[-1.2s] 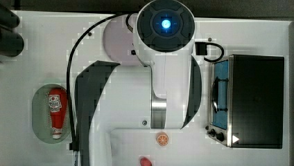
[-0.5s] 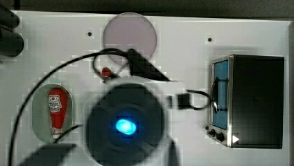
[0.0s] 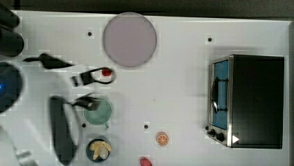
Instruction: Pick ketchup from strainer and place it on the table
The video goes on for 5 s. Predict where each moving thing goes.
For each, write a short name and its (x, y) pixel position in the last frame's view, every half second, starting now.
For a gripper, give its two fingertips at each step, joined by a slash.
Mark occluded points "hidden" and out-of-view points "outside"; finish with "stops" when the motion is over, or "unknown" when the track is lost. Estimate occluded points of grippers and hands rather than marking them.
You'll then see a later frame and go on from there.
red ketchup bottle: hidden (57, 111) (57, 111) (60, 111) (64, 111) (61, 112) (48, 117) (53, 110) (80, 86) (117, 70) hidden
gripper: (89, 102)/(62, 91) (47, 113)/(19, 110) (51, 115)/(27, 115) (69, 115)/(48, 114) (68, 111)/(49, 111) (64, 110)/(51, 109) (47, 119)/(32, 116) (52, 119)/(35, 117) (84, 86)/(67, 84) (142, 72)/(124, 69) (185, 82)/(170, 76)

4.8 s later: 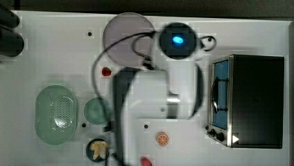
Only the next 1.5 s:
red ketchup bottle: hidden (171, 88) (156, 96) (153, 100)
gripper: (173, 75)/(157, 70) (179, 93)/(165, 87) (160, 94)/(148, 90) (159, 103)/(143, 97)

